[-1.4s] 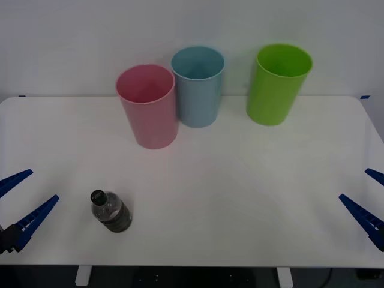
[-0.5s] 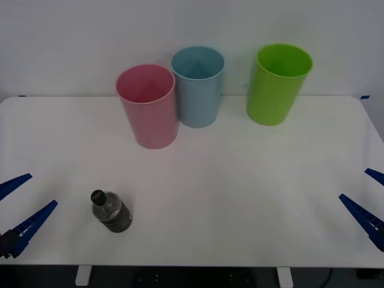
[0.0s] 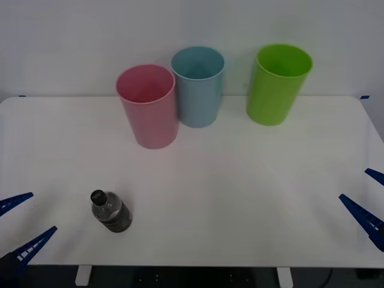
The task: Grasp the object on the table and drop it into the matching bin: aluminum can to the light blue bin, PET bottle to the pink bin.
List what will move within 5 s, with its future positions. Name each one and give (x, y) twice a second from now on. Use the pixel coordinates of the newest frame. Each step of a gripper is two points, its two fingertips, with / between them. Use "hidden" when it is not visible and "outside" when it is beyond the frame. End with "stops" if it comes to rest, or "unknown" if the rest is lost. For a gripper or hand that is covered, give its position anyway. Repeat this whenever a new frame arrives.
black-capped PET bottle: (112, 212) (112, 212) (112, 212) (112, 212) (112, 212) (112, 212) (112, 212) (111, 213) (106, 212) (88, 200) (63, 179)
robot's left gripper: (53, 225)/(30, 195) (63, 239)/(44, 206) (78, 237)/(59, 205) (94, 233)/(75, 202) (111, 229)/(92, 198) (123, 226)/(104, 196) (130, 224)/(111, 194) (126, 215)/(117, 201) (119, 209)/(115, 204) (99, 196)/(95, 192) (75, 173)/(69, 170)

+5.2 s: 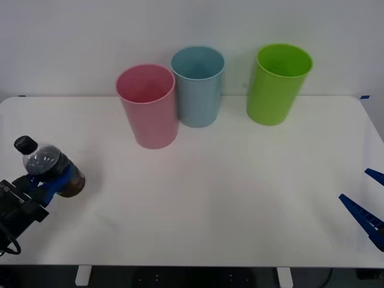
black-capped PET bottle: (53, 169) (57, 131) (61, 93) (79, 68) (105, 54) (125, 43) (140, 71) (151, 106) (156, 112) stops
robot's left gripper: (65, 162)/(60, 159) (61, 123)/(56, 120) (69, 84)/(64, 82) (91, 61)/(86, 59) (119, 49)/(113, 47) (138, 39)/(133, 37) (148, 41)/(134, 36) (154, 46)/(127, 35) (129, 55)/(103, 44) (95, 74)/(69, 61) (50, 107)/(24, 89)

